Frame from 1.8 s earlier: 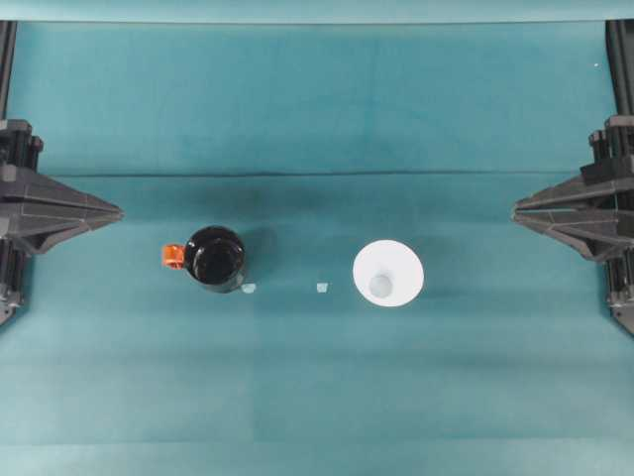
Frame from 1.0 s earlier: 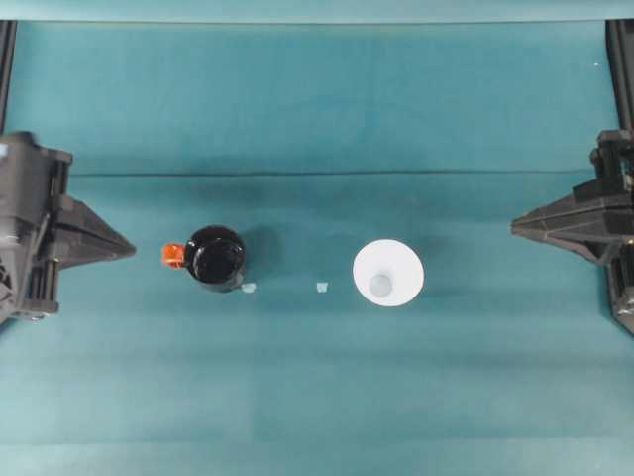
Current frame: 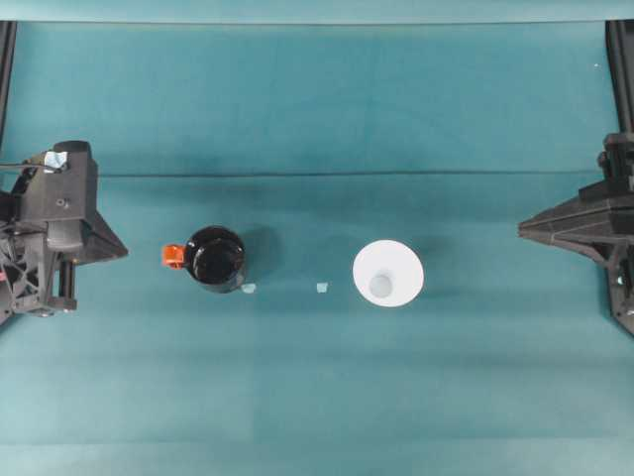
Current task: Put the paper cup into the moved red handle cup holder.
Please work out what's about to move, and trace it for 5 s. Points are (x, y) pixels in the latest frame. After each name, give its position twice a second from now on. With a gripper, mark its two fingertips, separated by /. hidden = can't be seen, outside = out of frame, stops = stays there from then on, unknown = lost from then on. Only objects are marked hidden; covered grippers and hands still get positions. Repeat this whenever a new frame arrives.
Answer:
black cup holder with red handle: (212, 259) (212, 259) (212, 259) (212, 259) (212, 259) (212, 259) (212, 259) (212, 259) (211, 244) (241, 241) (303, 254)
left gripper: (128, 251)/(128, 255) (128, 232)/(129, 270) (148, 222)/(149, 273) (174, 225)/(174, 273) (183, 229)/(183, 276) (184, 235)/(184, 273) (183, 242)/(182, 267) (182, 249)/(181, 262) (175, 234)/(174, 247) (203, 229)/(202, 242) (270, 240)/(269, 252)

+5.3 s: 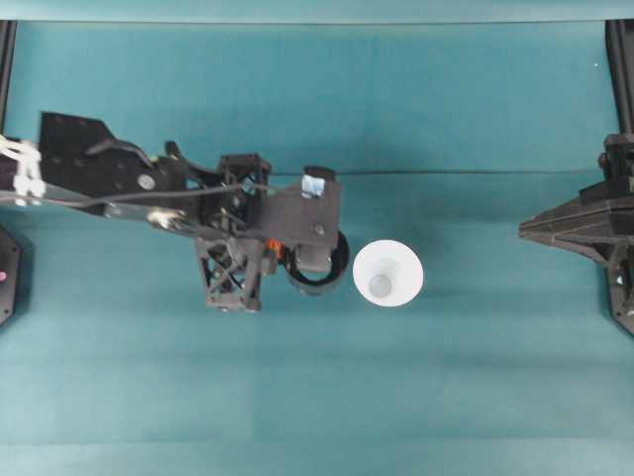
black cup holder with red handle: (312, 261) (317, 272) stops
left gripper: (279, 247)/(277, 259) (286, 258)/(284, 270) (280, 263)/(278, 274) (283, 261)/(281, 276) (278, 255)/(276, 278) (263, 243)/(259, 278) (248, 231)/(242, 278) (234, 224)/(227, 279) (223, 224)/(216, 279) (211, 223)/(205, 280) (211, 223)/(205, 280)
right gripper: (519, 228)/(519, 235) (519, 228)/(519, 235) (519, 228)/(519, 235) (519, 228)/(519, 235) (520, 228)/(520, 235) (522, 229)/(522, 236) (525, 230)/(525, 237) (522, 224)/(520, 238) (513, 207)/(506, 239) (503, 189)/(491, 239) (458, 218)/(445, 253)

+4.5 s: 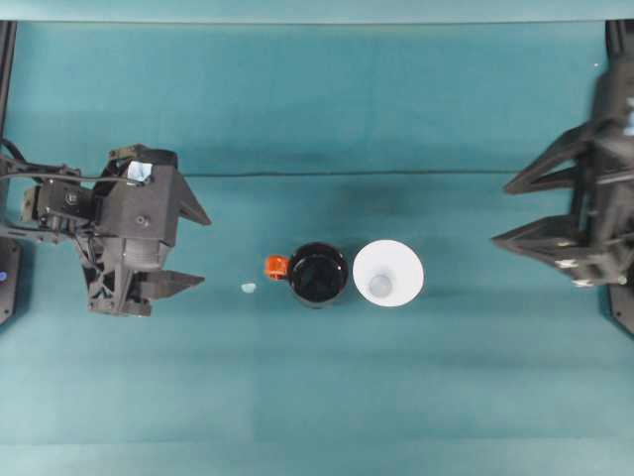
white paper cup: (387, 273) (387, 273) (387, 273) (387, 273) (392, 274) (405, 269) (417, 233) (378, 219) (331, 243) (317, 266) (319, 270)
right gripper: (503, 189)/(491, 239) (457, 218)/(444, 253) (417, 243)/(403, 265) (399, 255)/(384, 273) (397, 259)/(387, 272) (406, 256)/(397, 269) (418, 225)/(409, 239) (381, 213)/(372, 227) (333, 238)/(324, 251) (318, 260)/(309, 273) (320, 264)/(311, 277)

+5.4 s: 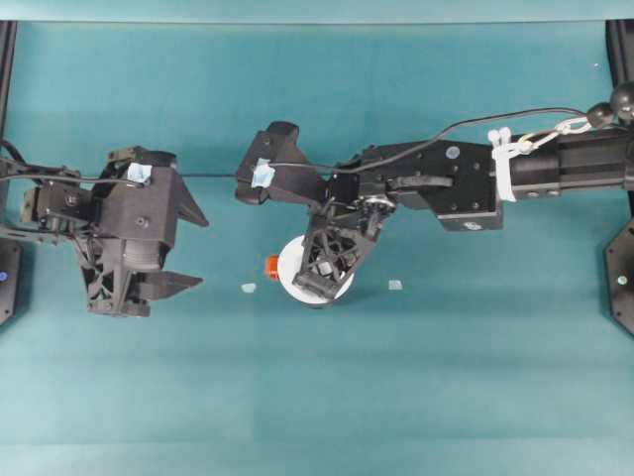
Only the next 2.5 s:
right gripper: (316, 263)/(307, 276) (312, 255)/(298, 275) (313, 252)/(299, 272) (353, 236)/(343, 272) (394, 221)/(386, 272) (426, 209)/(421, 272)

